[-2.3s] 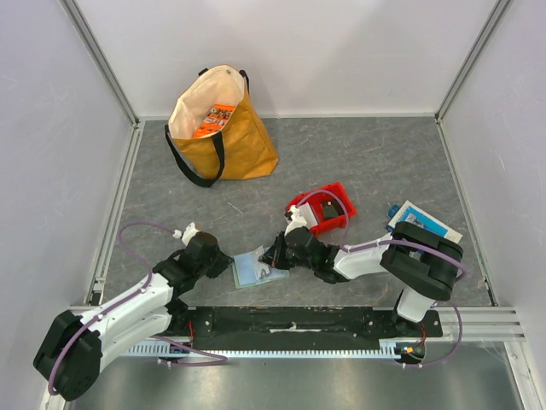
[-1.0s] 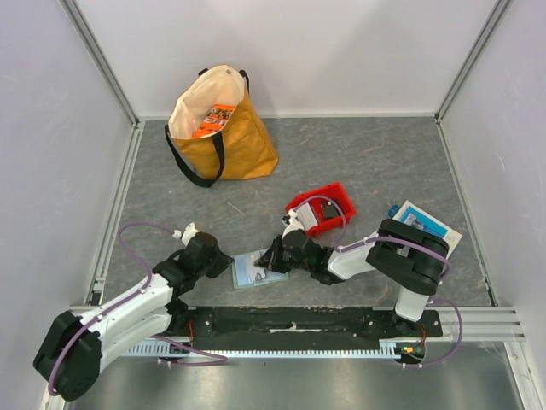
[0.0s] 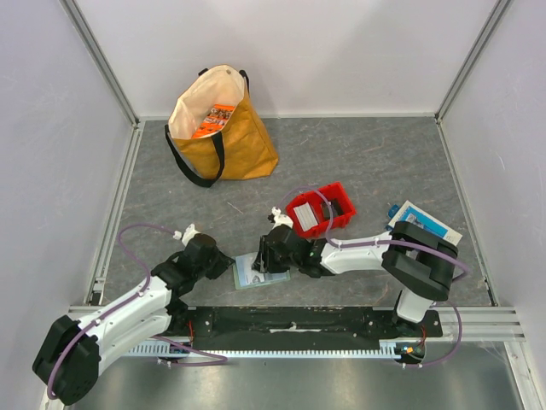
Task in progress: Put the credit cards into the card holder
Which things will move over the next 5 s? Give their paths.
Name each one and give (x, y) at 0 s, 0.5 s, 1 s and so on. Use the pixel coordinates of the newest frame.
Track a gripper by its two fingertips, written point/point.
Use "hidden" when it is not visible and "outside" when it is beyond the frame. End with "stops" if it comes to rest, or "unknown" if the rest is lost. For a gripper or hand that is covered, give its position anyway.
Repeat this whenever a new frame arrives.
green card holder: (260, 270) (259, 272) (258, 272) (257, 271) (256, 271) (256, 269) (261, 263) (269, 266) stops
robot's left gripper: (233, 261)/(233, 261) (232, 261)/(232, 261) (230, 262)/(230, 262) (229, 259)/(229, 259) (228, 259)/(228, 259) (230, 255)/(230, 255) (244, 243)/(244, 243) (262, 247)/(265, 246) (268, 258)/(282, 255) (267, 259)/(272, 258) (269, 255)/(269, 255)
robot's right gripper: (253, 267)/(261, 266) (248, 272)/(253, 271) (255, 255)/(272, 251) (275, 255)/(292, 251) (279, 264)/(288, 262) (285, 263)/(285, 263) (285, 268)/(285, 268) (288, 265)/(288, 265) (290, 261)/(290, 261) stops

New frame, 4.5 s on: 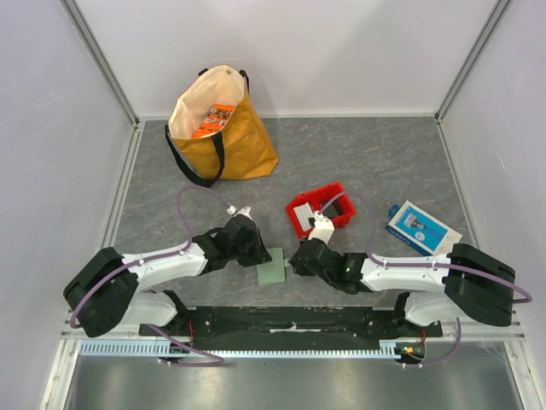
robot's right gripper: (290, 259)/(290, 259) (287, 257)/(287, 257) (280, 262)/(280, 262) (279, 262)/(279, 262) (278, 260)/(283, 259) (295, 246)/(295, 246) (288, 260)/(288, 260) (286, 261)/(286, 261) (289, 255)/(289, 255) (289, 256)/(289, 256) (285, 259)/(285, 259)

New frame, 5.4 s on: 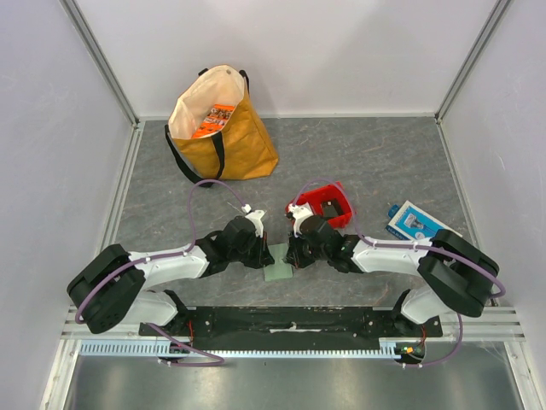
green card holder: (277, 262) (277, 262) (277, 262) (277, 261) (277, 261) (277, 261) (277, 261) (277, 261) (277, 262) (276, 264) (274, 276)
robot's left gripper: (273, 261)/(273, 261) (274, 261)/(274, 261) (273, 261)/(273, 261) (273, 260)/(273, 260) (273, 260)/(273, 260) (273, 260)/(273, 260) (265, 258)/(266, 258) (256, 261)/(263, 261) (263, 258)/(269, 259) (264, 259)/(269, 259) (265, 264)/(271, 263)
robot's right gripper: (285, 260)/(285, 260) (282, 260)/(282, 260) (281, 259)/(281, 259) (281, 257)/(281, 257) (282, 258)/(282, 258) (282, 259)/(282, 259) (290, 251)/(301, 248) (286, 254)/(297, 252) (279, 254)/(290, 251) (279, 258)/(288, 257) (280, 270)/(296, 267)

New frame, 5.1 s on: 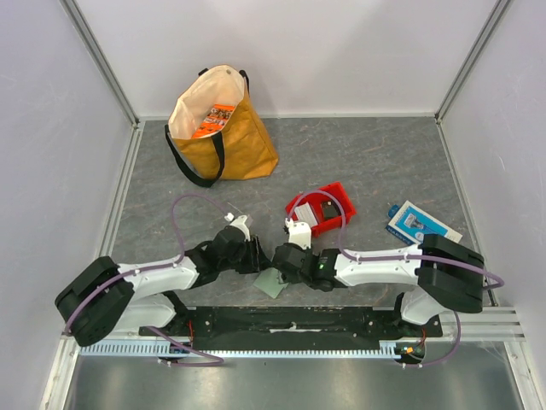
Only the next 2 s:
robot's left gripper: (264, 265)/(271, 264) (240, 258)/(263, 256) (204, 226)/(225, 215) (198, 219)/(220, 208) (198, 217)/(219, 206)
robot's right gripper: (280, 272)/(297, 268) (301, 242)/(326, 245) (389, 198)/(414, 213) (378, 203)/(405, 210) (380, 194)/(406, 200)

